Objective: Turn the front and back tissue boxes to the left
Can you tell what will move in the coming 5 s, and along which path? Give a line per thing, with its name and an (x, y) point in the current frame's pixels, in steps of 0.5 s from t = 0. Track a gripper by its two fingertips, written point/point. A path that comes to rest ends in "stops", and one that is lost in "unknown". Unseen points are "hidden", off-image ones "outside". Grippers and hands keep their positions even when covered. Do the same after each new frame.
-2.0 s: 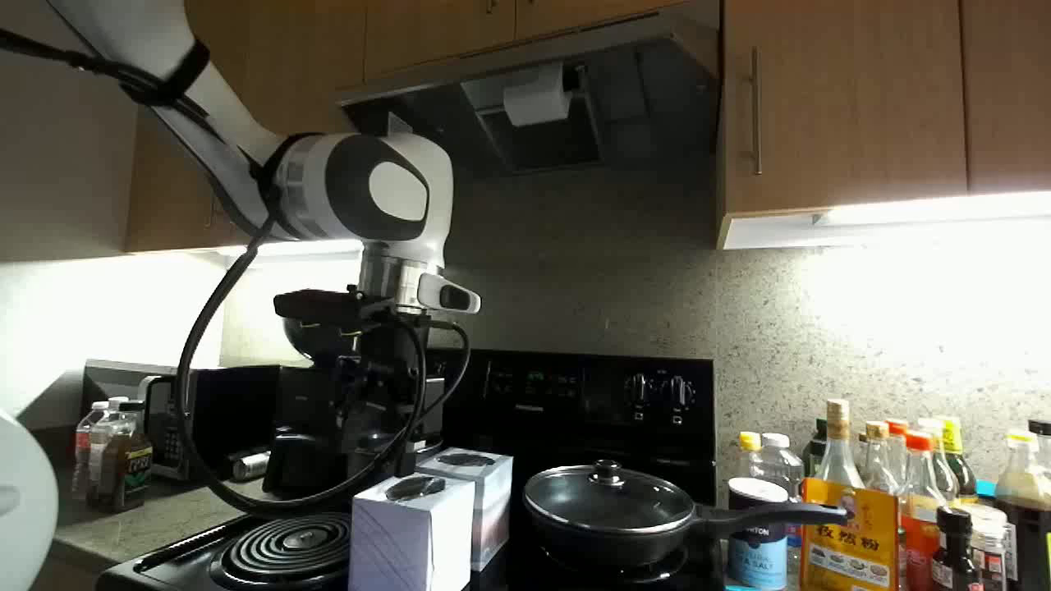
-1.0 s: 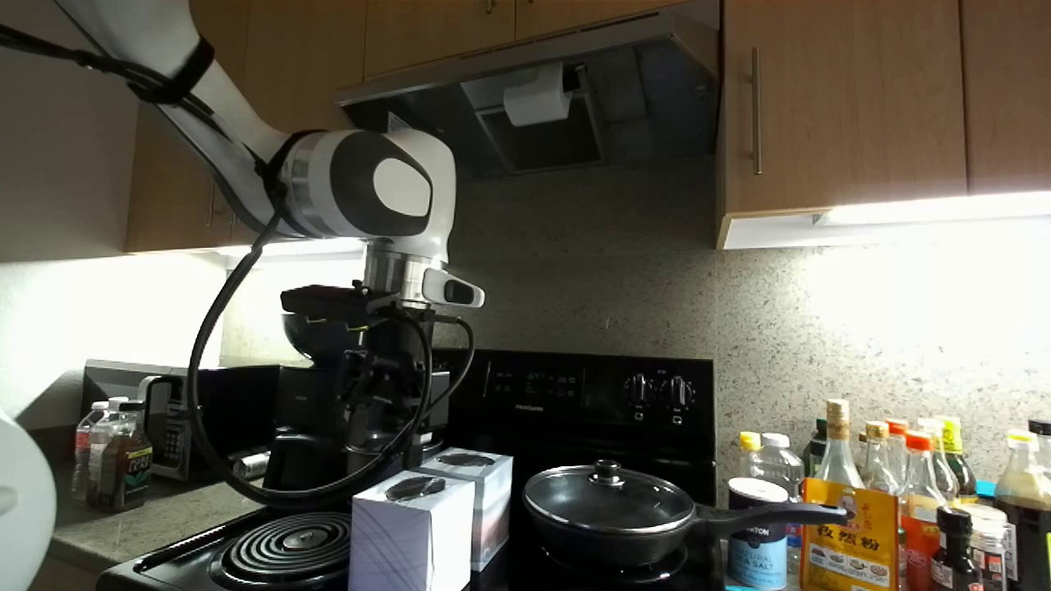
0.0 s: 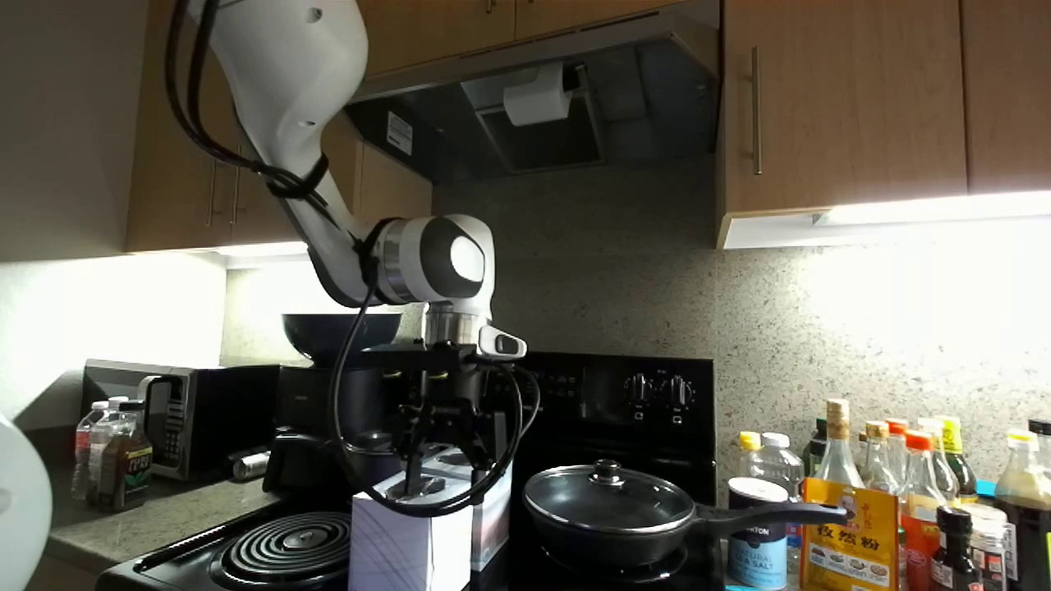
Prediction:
white tissue box with curved lines: (412, 542) (423, 542) (432, 545) (396, 535) (360, 524) (336, 516) (335, 515) (339, 516) (362, 518) (383, 524) (402, 530)
black two-finger gripper: (411, 494)/(478, 502) (443, 497)/(482, 505) (463, 497)/(475, 502) (435, 478)/(447, 482) (408, 459)/(419, 462) (389, 446)/(400, 447) (388, 444)/(399, 443) (393, 445)/(404, 443) (406, 451)/(415, 447) (416, 461)/(425, 456) (425, 470)/(438, 463)

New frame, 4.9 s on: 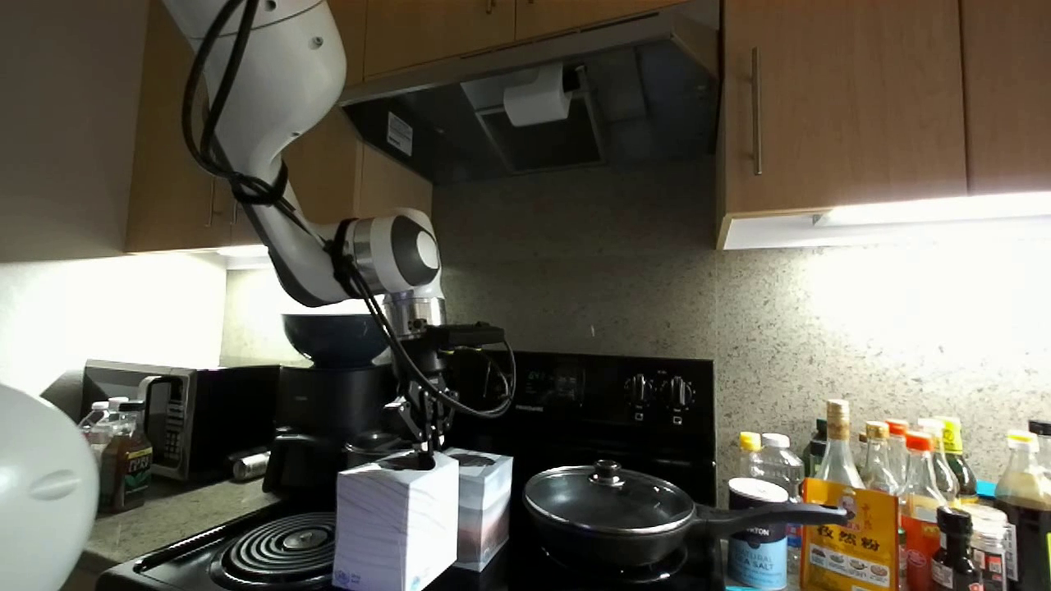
white tissue box with curved lines: (396, 527) (418, 537) stops
black two-finger gripper: (425, 468)/(434, 463) (424, 475)/(450, 462) (410, 465)/(457, 449) (383, 415)/(445, 411) (377, 406)/(442, 403) (393, 411)/(453, 406) (413, 424)/(465, 419) (404, 422)/(460, 418) (398, 417)/(461, 416) (395, 424)/(465, 427) (401, 445)/(471, 450)

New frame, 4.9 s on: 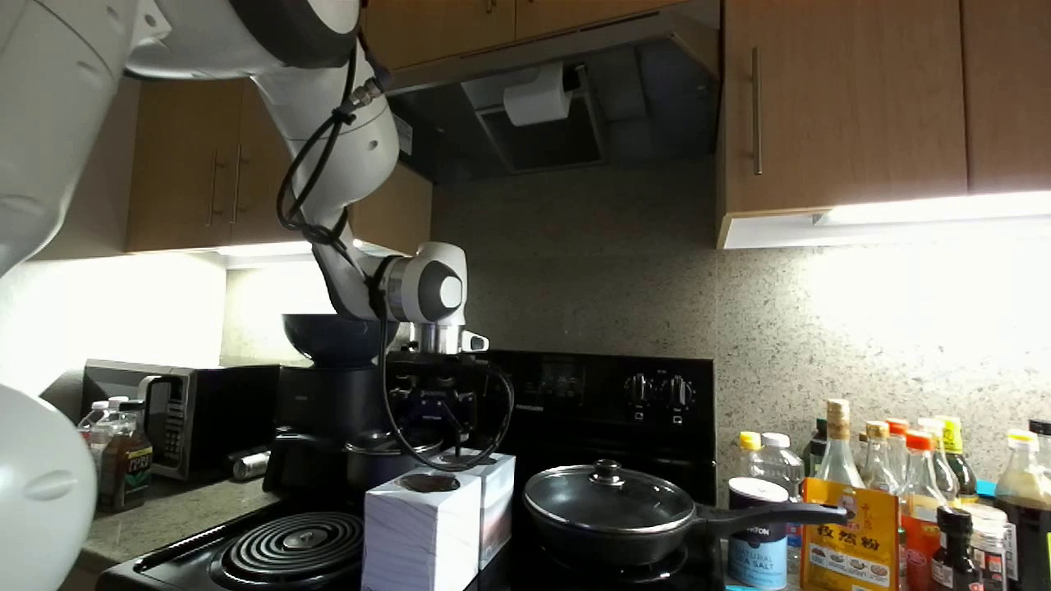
grey and pink patterned tissue box: (463, 509) (463, 509) (463, 509) (461, 507) (460, 506) (459, 504) (453, 493) stops
black two-finger gripper: (401, 445)/(471, 450) (401, 444)/(470, 450) (402, 445)/(467, 451) (409, 454)/(457, 459) (418, 463)/(448, 466) (427, 460)/(438, 461) (415, 451)/(425, 452) (414, 444)/(424, 444) (416, 446)/(426, 444) (420, 452)/(430, 447) (426, 456)/(436, 452)

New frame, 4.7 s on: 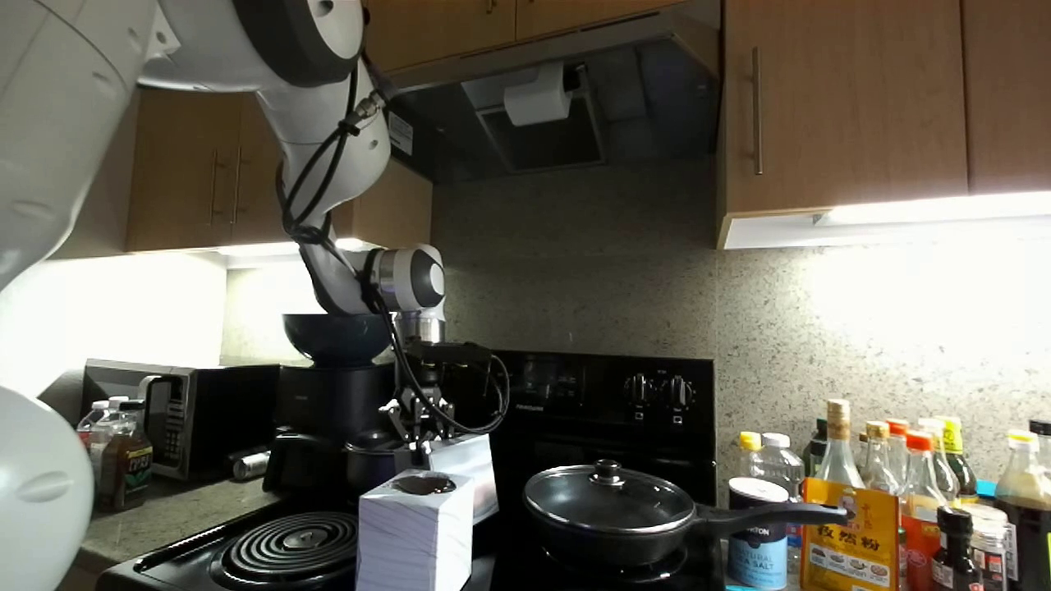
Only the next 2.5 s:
grey and pink patterned tissue box: (457, 484) (462, 492) (468, 501) stops
black two-finger gripper: (422, 453)/(432, 448) (430, 459)/(440, 455) (438, 465)/(448, 461) (433, 467)/(457, 460) (423, 461)/(467, 451) (405, 426)/(463, 422)

